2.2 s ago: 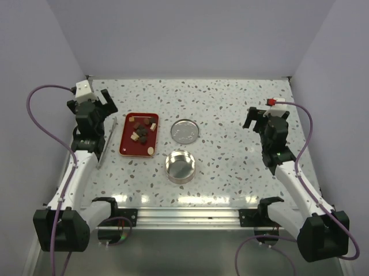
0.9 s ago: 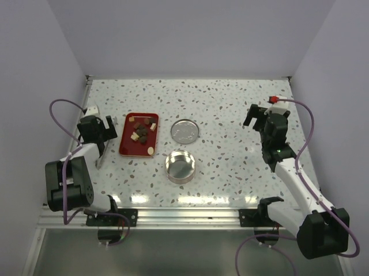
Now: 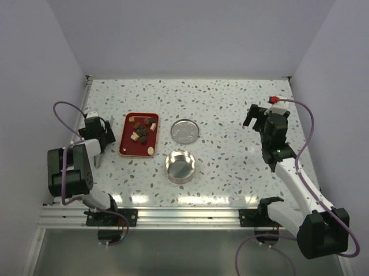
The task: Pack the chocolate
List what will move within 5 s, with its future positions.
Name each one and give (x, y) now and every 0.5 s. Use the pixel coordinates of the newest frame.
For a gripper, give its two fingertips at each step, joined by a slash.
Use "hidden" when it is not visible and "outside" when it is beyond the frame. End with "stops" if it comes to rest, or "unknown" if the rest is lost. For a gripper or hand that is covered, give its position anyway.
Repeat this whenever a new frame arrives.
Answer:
metal tongs: (104, 141) (104, 132) (105, 121) (111, 116) (128, 119) (131, 128) (134, 134) (136, 136) stops
robot's left gripper: (92, 143)/(108, 138) (98, 139)/(110, 136) (97, 127)/(109, 125) (104, 114)/(116, 113) (124, 120)/(135, 120) (127, 129)/(137, 129) (131, 135)/(141, 135) (133, 135)/(143, 135) (133, 135)/(141, 136) (134, 138)/(142, 138) (137, 137)/(144, 137)
robot's right gripper: (249, 112)/(270, 116) (249, 112)/(270, 116) (248, 113)/(269, 117) (247, 112)/(268, 115) (247, 104)/(269, 108) (247, 105)/(268, 109) stops

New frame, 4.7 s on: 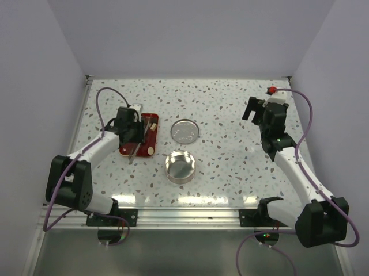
metal tongs: (138, 140) (137, 136) (136, 135) (135, 133) (136, 134) (136, 131) (139, 128) (147, 133) (153, 149) (157, 163) (157, 166)
brown oval chocolate: (146, 121) (146, 121) (146, 121) (146, 121) (146, 121) (145, 119) (148, 116) (161, 119) (172, 135) (175, 150) (175, 166)
robot's left gripper: (137, 138)/(144, 138) (135, 136)/(143, 136) (133, 135)/(142, 136) (132, 133)/(142, 134) (134, 134)/(143, 135) (136, 130)/(141, 131) (136, 126)/(141, 127) (146, 132)/(151, 134) (154, 148)/(158, 150) (158, 165)/(163, 167) (154, 167)/(162, 170)

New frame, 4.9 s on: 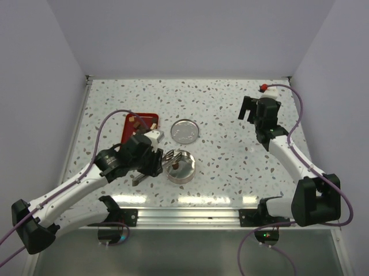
metal tongs: (157, 167) (155, 155) (146, 146) (136, 147) (136, 151) (137, 151) (138, 154) (141, 153) (143, 148) (154, 156) (158, 164)
dark round chocolate: hidden hidden hidden hidden hidden hidden hidden hidden (151, 128) (168, 138) (174, 146)
robot's left gripper: (154, 167)/(162, 170) (156, 153)/(163, 155) (136, 141)/(145, 141) (133, 150)/(141, 149) (132, 153)/(140, 152) (133, 152)/(142, 151) (135, 154)/(144, 153) (136, 154)/(142, 154) (140, 146)/(146, 146) (154, 155)/(160, 157) (158, 165)/(164, 167)

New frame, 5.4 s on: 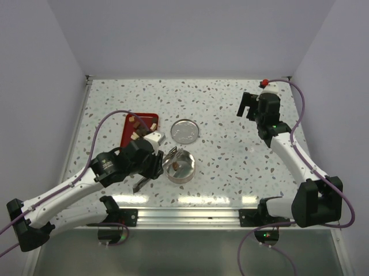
metal tongs: (159, 169) (157, 167) (154, 156) (141, 148) (133, 150) (132, 152) (132, 153) (133, 154) (134, 153) (138, 152) (146, 157)
dark round chocolate: (176, 152) (183, 170) stops
white chocolate block: (134, 138) (134, 138) hidden hidden hidden hidden hidden hidden hidden (146, 135) (162, 141)
robot's left gripper: (157, 168)/(163, 171) (156, 168)/(162, 171) (154, 154)/(161, 157) (135, 143)/(143, 142) (127, 148)/(135, 148) (127, 153)/(136, 152) (127, 153)/(136, 152) (128, 154)/(135, 153) (131, 153)/(136, 152) (137, 152)/(141, 152) (150, 152)/(154, 154)

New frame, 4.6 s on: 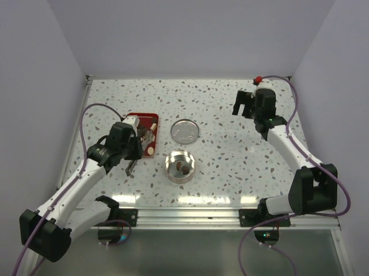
metal tongs: (140, 152) (148, 158) (155, 163) (154, 166) (152, 156) (143, 148) (135, 146) (133, 148) (132, 150) (133, 153) (134, 154)
white chocolate block: (149, 135) (165, 143) (180, 152) (185, 162) stops
robot's left gripper: (139, 152)/(143, 152) (151, 152)/(155, 154) (155, 163)/(159, 166) (153, 166)/(158, 170) (150, 159)/(155, 161) (144, 144)/(150, 146) (133, 147)/(141, 148) (129, 148)/(138, 147) (127, 150)/(137, 149) (130, 153)/(139, 153) (131, 153)/(138, 152)

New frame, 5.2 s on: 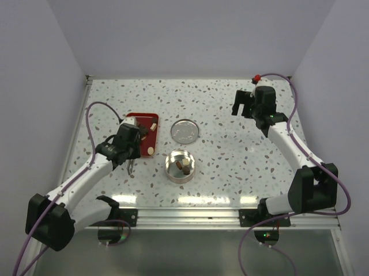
metal tongs: (134, 153) (142, 151) (151, 153) (154, 163) (158, 166) (153, 160) (145, 151) (135, 148) (134, 147) (136, 148) (137, 150)
white chocolate block: hidden (151, 134) (166, 135) (176, 148) (182, 155) (190, 159) stops
robot's left gripper: (131, 152)/(137, 152) (141, 150)/(146, 150) (150, 151)/(155, 153) (155, 163)/(160, 165) (157, 166)/(163, 170) (153, 155)/(159, 158) (142, 146)/(149, 147) (134, 149)/(141, 149) stops

